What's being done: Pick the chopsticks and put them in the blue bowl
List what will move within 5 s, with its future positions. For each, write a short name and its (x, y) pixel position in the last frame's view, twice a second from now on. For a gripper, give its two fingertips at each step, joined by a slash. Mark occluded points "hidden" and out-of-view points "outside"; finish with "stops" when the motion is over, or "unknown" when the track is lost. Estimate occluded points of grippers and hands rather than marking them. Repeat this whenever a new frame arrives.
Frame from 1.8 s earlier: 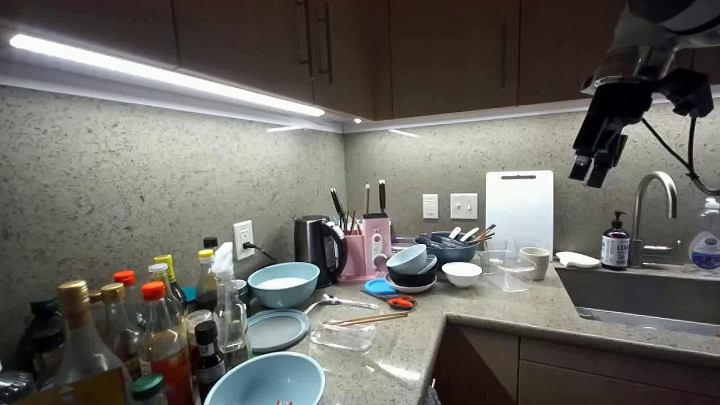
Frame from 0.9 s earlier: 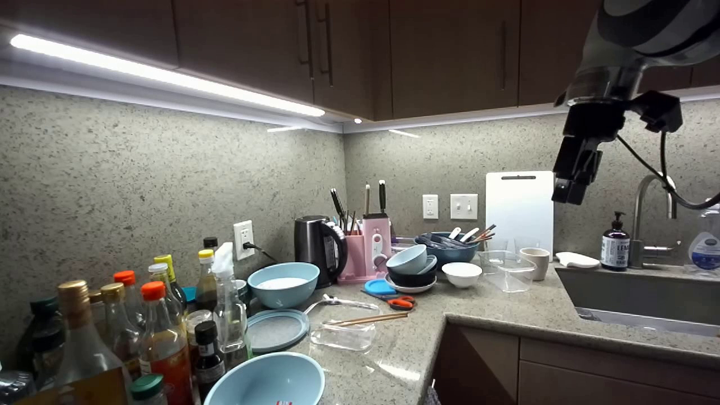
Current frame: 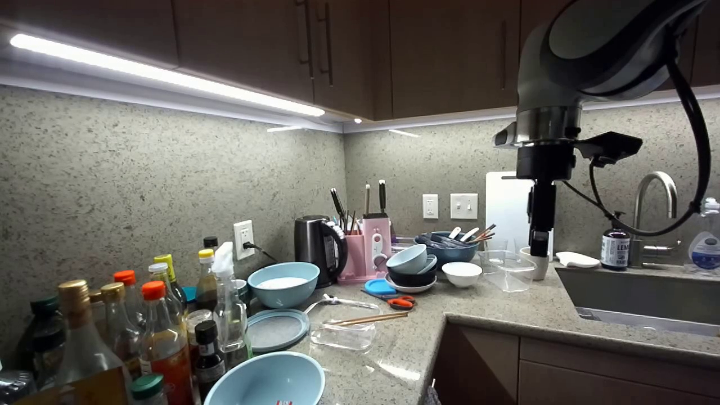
gripper: (537, 247)/(539, 257) (501, 260)/(507, 275) (443, 310)/(453, 337) (440, 307)/(448, 334) (418, 298)/(424, 330) (399, 308)/(405, 340) (397, 301)/(403, 333) (392, 312)/(397, 340) (384, 330)/(387, 344) (380, 329)/(382, 340) (380, 319)/(384, 345)

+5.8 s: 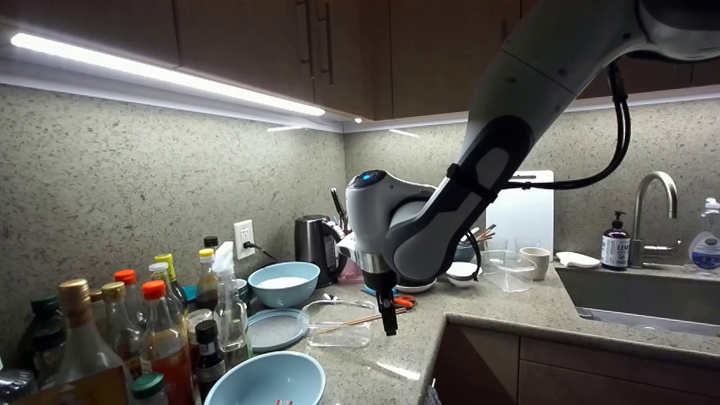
wooden chopsticks: (356, 323) (357, 322) (358, 322) (358, 323) (356, 313) (354, 297) (348, 294) (333, 310) (336, 334) (340, 357) (335, 371)
gripper: (385, 302)/(391, 333) (400, 302)/(404, 330) (403, 312)/(404, 327) (402, 321)/(402, 323) (401, 317)/(401, 319) (402, 294)/(402, 297) (401, 289)/(401, 291) (391, 302)/(391, 304) (400, 321)/(401, 325) (411, 338)/(412, 341) (406, 355)/(407, 359)

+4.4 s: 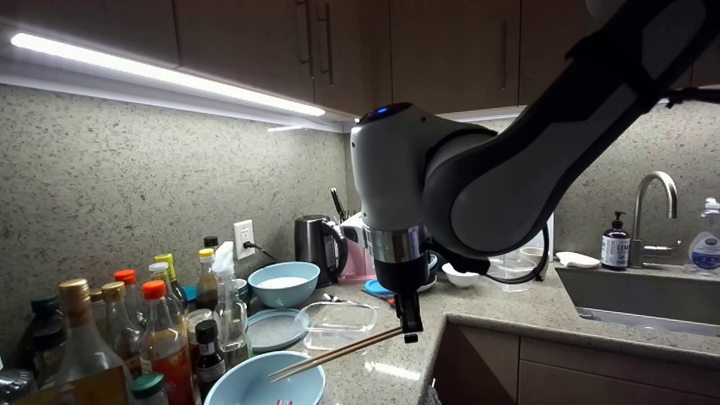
wooden chopsticks: (340, 353) (339, 370) (316, 372) (293, 372) (309, 339) (335, 297) (372, 274) (383, 274) (378, 277) (367, 292) (364, 304)
gripper: (410, 336)/(411, 340) (410, 352)/(410, 355) (385, 368)/(386, 372) (367, 363)/(368, 367) (361, 320)/(361, 323) (386, 286)/(386, 289) (436, 268)/(436, 271) (441, 276)/(441, 279) (434, 280)/(433, 282) (419, 293)/(419, 296) (413, 308)/(413, 310)

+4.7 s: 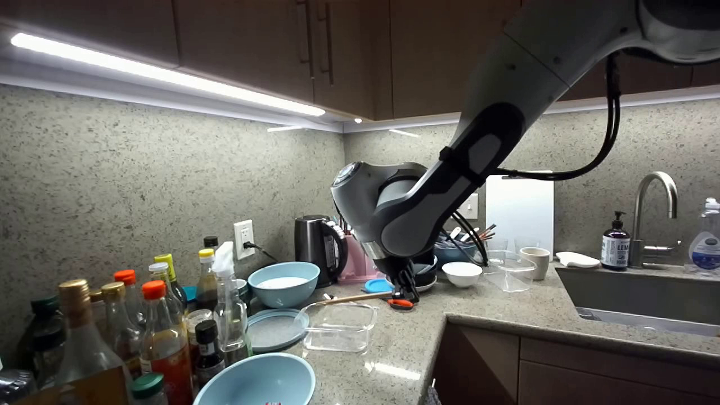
wooden chopsticks: (363, 297) (364, 308) (362, 311) (357, 301) (364, 274) (354, 283) (331, 319) (324, 359) (315, 377) (310, 381) (313, 383)
gripper: (415, 298)/(415, 300) (413, 312)/(413, 315) (413, 313)/(413, 315) (411, 305)/(411, 308) (417, 266)/(417, 268) (425, 267)/(425, 270) (409, 294)/(409, 298) (414, 333)/(415, 337) (390, 349)/(391, 353) (379, 351)/(380, 355) (382, 354)/(383, 358)

